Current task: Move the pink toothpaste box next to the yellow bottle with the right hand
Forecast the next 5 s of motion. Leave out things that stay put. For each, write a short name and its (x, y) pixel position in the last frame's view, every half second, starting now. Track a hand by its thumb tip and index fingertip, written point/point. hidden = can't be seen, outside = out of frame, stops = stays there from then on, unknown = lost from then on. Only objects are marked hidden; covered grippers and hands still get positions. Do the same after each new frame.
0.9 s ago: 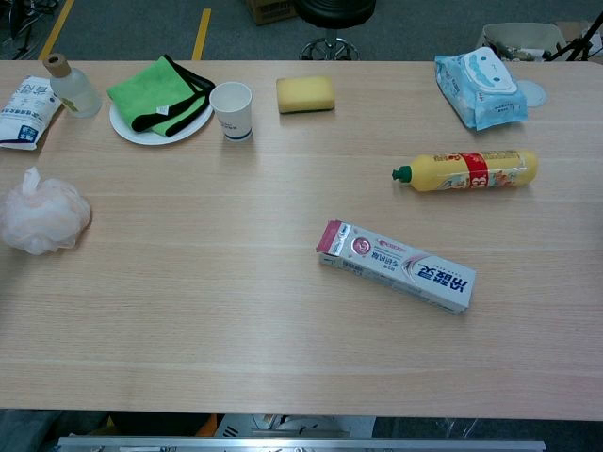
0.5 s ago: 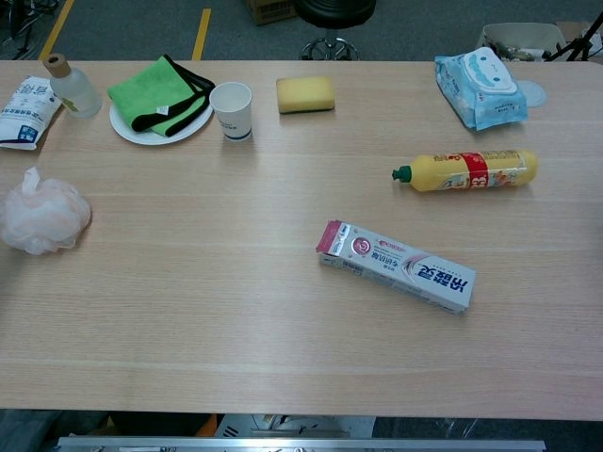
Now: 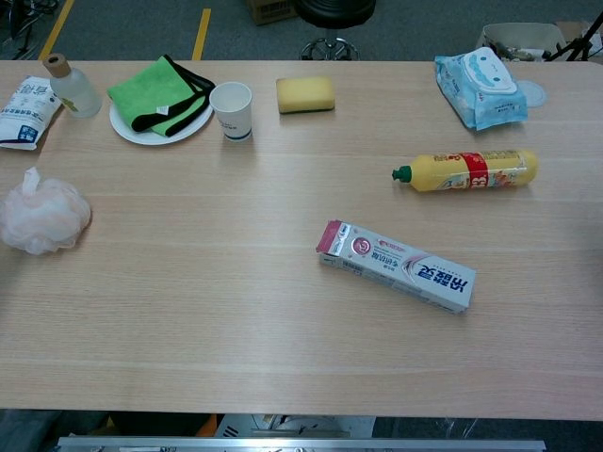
pink and white toothpaste box: (397, 266) (397, 266) (397, 266) (397, 266) (397, 266) (397, 266) (397, 267) (399, 264) (409, 244) (437, 208) (456, 184)
right robot hand: outside (517, 248)/(511, 187) (473, 268)/(460, 202) (431, 291)/(415, 225) (422, 296)/(412, 232) (420, 300)/(406, 240) (417, 302)/(403, 245) (418, 297)/(407, 244) (432, 277)/(418, 223) (467, 235)/(443, 183) (488, 204)/(454, 157)

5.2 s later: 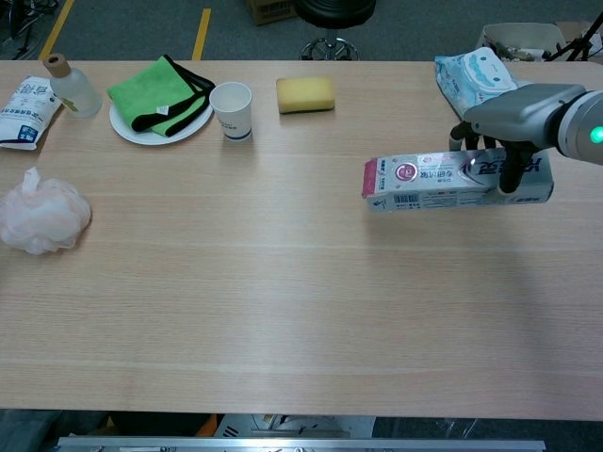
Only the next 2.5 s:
pink and white toothpaste box: (459, 180) (484, 158) (491, 146) (472, 189) (454, 224) (449, 229)
floral toothpaste tube: hidden (356, 197) (348, 200) (343, 202) stops
right robot hand: (491, 196)/(454, 152) (514, 166)/(470, 128) (524, 153)/(477, 115) (520, 186)/(470, 138) (517, 216)/(467, 154) (544, 214)/(512, 128)

